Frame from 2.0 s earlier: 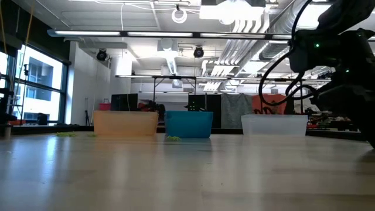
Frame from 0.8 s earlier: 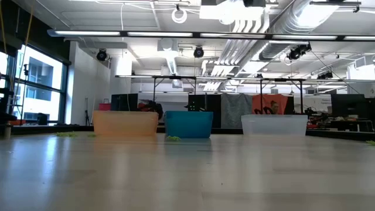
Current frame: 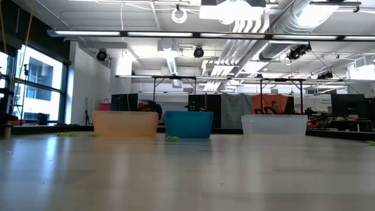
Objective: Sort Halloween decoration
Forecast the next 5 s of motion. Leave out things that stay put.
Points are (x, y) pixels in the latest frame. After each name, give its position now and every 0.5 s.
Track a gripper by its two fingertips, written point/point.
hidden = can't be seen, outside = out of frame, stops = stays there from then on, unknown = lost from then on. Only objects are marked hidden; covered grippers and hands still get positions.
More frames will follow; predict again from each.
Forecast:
robot's left gripper: outside outside outside outside outside (146, 59)/(146, 59) (143, 118)/(143, 118) (138, 130)/(139, 129) (138, 116)/(144, 114) (133, 67)/(138, 61) (101, 91)/(107, 89)
robot's right gripper: outside outside outside outside outside/(206, 0) (210, 5)/(217, 14) (211, 8)/(219, 18) (211, 8)/(219, 18) (211, 8)/(219, 18) (211, 8)/(219, 18) (208, 15)/(216, 25)

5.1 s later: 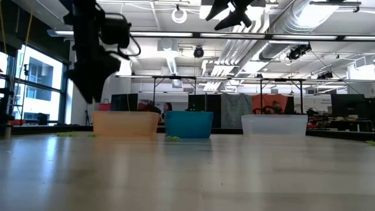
small green toy spider: (92, 135) (92, 135) (92, 135) (118, 91) hidden hidden (135, 76) hidden hidden hidden hidden
robot's left gripper: (90, 102)/(97, 101) (91, 125)/(98, 124) (88, 136)/(94, 135) (111, 111)/(112, 111) outside (144, 18)/(144, 18) (126, 102)/(126, 102) (124, 129)/(124, 129) (122, 129)/(126, 128) (128, 111)/(135, 110) (149, 44)/(153, 37)
robot's right gripper: (207, 20)/(215, 29) (205, 24)/(213, 33) (205, 24)/(213, 33) (205, 24)/(213, 33) (201, 18)/(210, 28) (199, 14)/(206, 24) stops

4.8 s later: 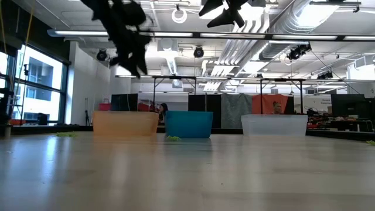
small green toy spider: (371, 142) (371, 142) (371, 142) (371, 142) (371, 142) (371, 142) (345, 124) (279, 77) (213, 30) (182, 8) (174, 2)
robot's left gripper: (139, 79)/(145, 76) (143, 8)/outside (141, 8)/outside (141, 10)/outside (141, 10)/outside (141, 10)/outside (141, 10)/outside (141, 10)/outside (152, 3)/outside outside outside
robot's right gripper: (200, 16)/(208, 27) (198, 7)/(202, 20) (242, 48)/(248, 59) outside (373, 147)/outside outside outside (319, 117)/(319, 117) (203, 29)/(203, 29) (180, 4)/(180, 4) outside

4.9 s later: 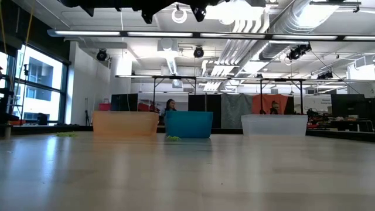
small green toy spider: (175, 2) (173, 2) (173, 2) hidden hidden (144, 57) hidden hidden hidden hidden hidden
robot's left gripper: outside outside outside outside (151, 20)/(151, 20) (140, 70)/(140, 70) (128, 123)/(128, 123) (127, 128)/(129, 128) (127, 111)/(134, 109) (140, 49)/(141, 42) (148, 42)/(148, 34)
robot's right gripper: outside (177, 0)/(177, 0) outside outside/(178, 4) (201, 19)/(203, 34) (207, 33)/(211, 46) (208, 39)/(213, 50) (206, 38)/(211, 48) (205, 37)/(210, 47) (211, 26)/(210, 40) (206, 36)/(205, 46)

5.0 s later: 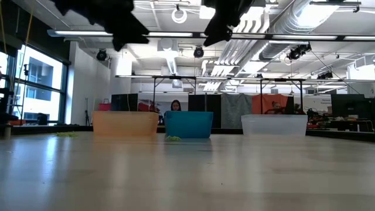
small green toy spider: (173, 138) (173, 138) (174, 138) (175, 138) (174, 87) (150, 21) (138, 12) (132, 69) hidden hidden hidden
robot's left gripper: (148, 42)/(148, 34) (180, 87)/(179, 82) (179, 127)/(176, 129) (175, 140)/(173, 141) (176, 96)/(176, 96) (148, 14)/(148, 14) (134, 1)/(134, 1) (134, 64)/(134, 64) (127, 116)/(127, 116) (124, 128)/(124, 128) (125, 118)/(128, 118)
robot's right gripper: (206, 36)/(205, 46) (219, 33)/(220, 42) (220, 34)/(222, 44) (221, 35)/(224, 44) (221, 35)/(223, 44) (213, 29)/(216, 39) (207, 24)/(210, 34) (207, 24)/(211, 35) (209, 26)/(212, 36) (213, 29)/(217, 40) (213, 29)/(217, 40)

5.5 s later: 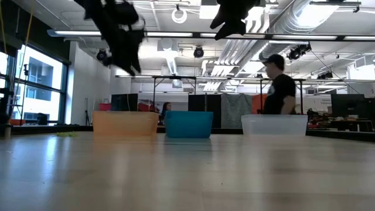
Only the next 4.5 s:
robot's left gripper: (134, 79)/(139, 75) (136, 1)/outside outside outside outside outside outside outside outside outside
robot's right gripper: (212, 29)/(216, 39) (211, 18)/(214, 32) outside/(234, 3) outside outside outside outside outside outside outside/(210, 2)

